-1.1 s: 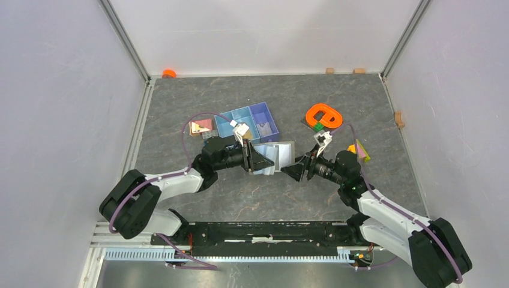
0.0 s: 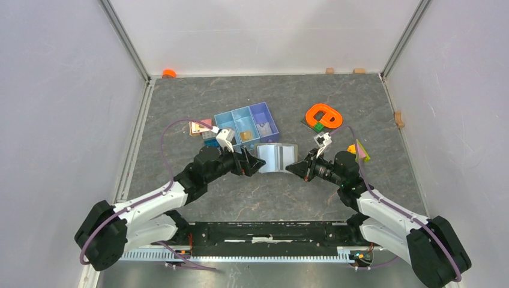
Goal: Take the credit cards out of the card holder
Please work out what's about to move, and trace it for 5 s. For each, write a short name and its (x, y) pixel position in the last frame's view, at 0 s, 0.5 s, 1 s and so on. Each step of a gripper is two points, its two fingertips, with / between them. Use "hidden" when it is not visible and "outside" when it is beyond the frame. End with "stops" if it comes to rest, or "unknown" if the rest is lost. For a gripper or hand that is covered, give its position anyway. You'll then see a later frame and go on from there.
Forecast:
robot's left gripper: (249, 156)/(264, 160) (249, 157)/(265, 161) (239, 168)/(254, 169) (243, 164)/(256, 165) (244, 164)/(257, 166) (247, 168)/(260, 170) (254, 167)/(267, 169) (265, 162)/(271, 165) (266, 163)/(267, 163) (266, 164)/(266, 164) (261, 161)/(261, 161)

